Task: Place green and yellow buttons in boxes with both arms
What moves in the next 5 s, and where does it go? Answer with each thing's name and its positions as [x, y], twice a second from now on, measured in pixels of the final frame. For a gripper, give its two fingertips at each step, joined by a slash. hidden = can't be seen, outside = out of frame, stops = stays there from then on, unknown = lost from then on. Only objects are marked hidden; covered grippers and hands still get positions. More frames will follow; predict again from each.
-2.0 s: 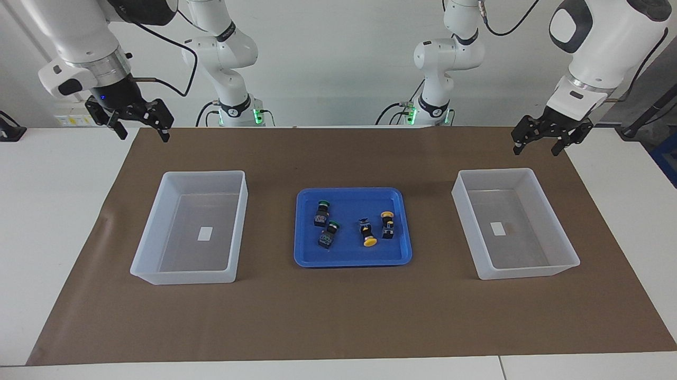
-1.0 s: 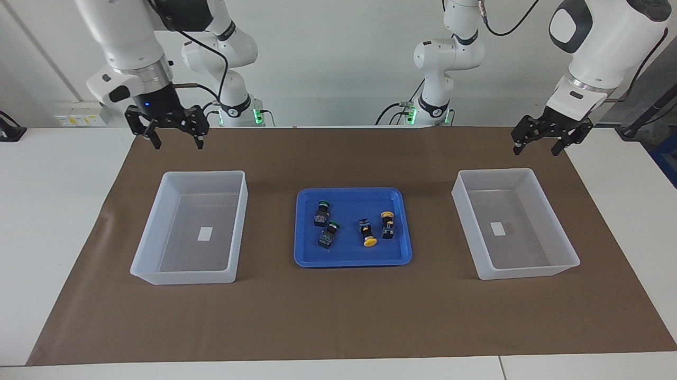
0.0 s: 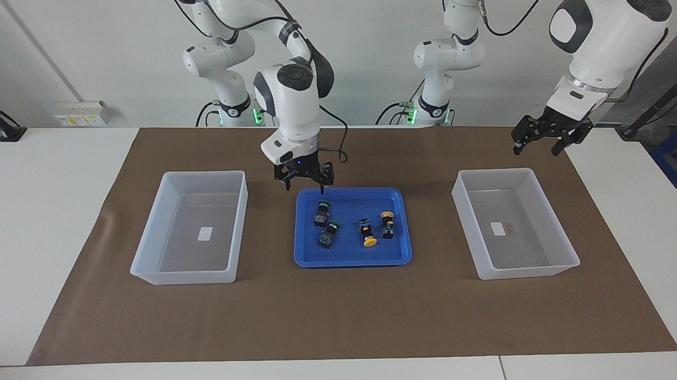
green push button: [322, 213] [322, 213] [322, 213] [321, 211] [257, 212] [223, 219] [195, 226] [199, 234] [203, 239] stops
yellow push button: [387, 224] [387, 224] [387, 224] [387, 224] [387, 224] [387, 224] [387, 224] [387, 224] [387, 224] [406, 220] [454, 217]
robot's left gripper: [519, 152]/[554, 152] [519, 152]/[554, 152] [519, 152]/[554, 152] [518, 152]/[554, 152] [498, 163]/[534, 165] [433, 197]/[466, 199] [395, 216]/[426, 219] [383, 231]/[410, 234] [381, 231]/[395, 233] [395, 230]/[405, 231] [456, 223]/[467, 222]
robot's right gripper: [303, 204]/[333, 206] [313, 205]/[340, 207] [316, 213]/[335, 214] [315, 202]/[325, 203] [258, 206]/[269, 206] [185, 219]/[197, 219] [194, 229]/[205, 229] [195, 229]/[206, 229] [183, 230]/[215, 229] [206, 216]/[240, 219] [279, 217]/[308, 224]

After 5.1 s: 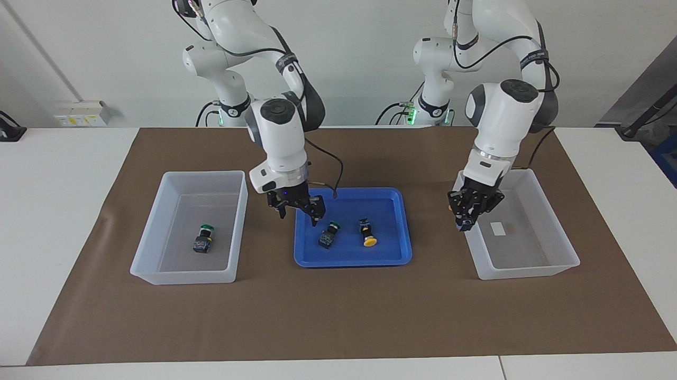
green push button: [328, 234] [328, 234] [328, 234] [320, 224] [259, 212] [208, 220] [194, 223] stops
yellow push button: [462, 217] [517, 225] [505, 237] [502, 249] stops
yellow push button: [367, 232] [367, 232] [367, 232] [367, 232] [367, 232] [367, 232] [367, 232] [367, 232] [368, 232] [394, 227] [472, 231]
robot's left gripper: [465, 224]/[476, 223] [518, 231]/[530, 230] [506, 243]/[517, 242] [504, 255]/[516, 254] [507, 248]/[540, 247] [458, 237]/[491, 238] [387, 229]/[418, 231] [355, 235]/[384, 236] [363, 237]/[374, 238] [404, 231]/[414, 230] [494, 237]/[505, 235]
robot's right gripper: [288, 218]/[317, 225] [320, 231]/[346, 241] [320, 237]/[339, 245] [321, 228]/[333, 233] [254, 210]/[268, 211] [198, 223]/[212, 220] [186, 227]/[200, 223] [178, 223]/[210, 217] [159, 195]/[196, 191] [126, 144]/[166, 143] [110, 124]/[149, 125]

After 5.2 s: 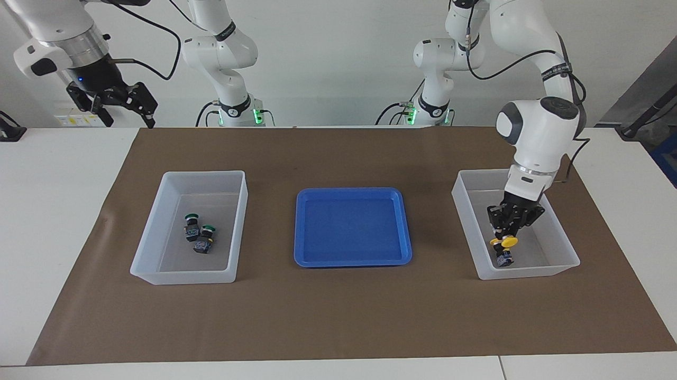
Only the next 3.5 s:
yellow push button: [507, 233] [538, 238] [529, 254] [522, 255] stops
robot's left gripper: [520, 238]/[531, 237] [528, 254]/[538, 253] [515, 259]/[539, 257] [511, 240]/[544, 239] [502, 190]/[537, 191] [515, 165]/[552, 165] [514, 159]/[551, 159] [513, 156]/[549, 157]

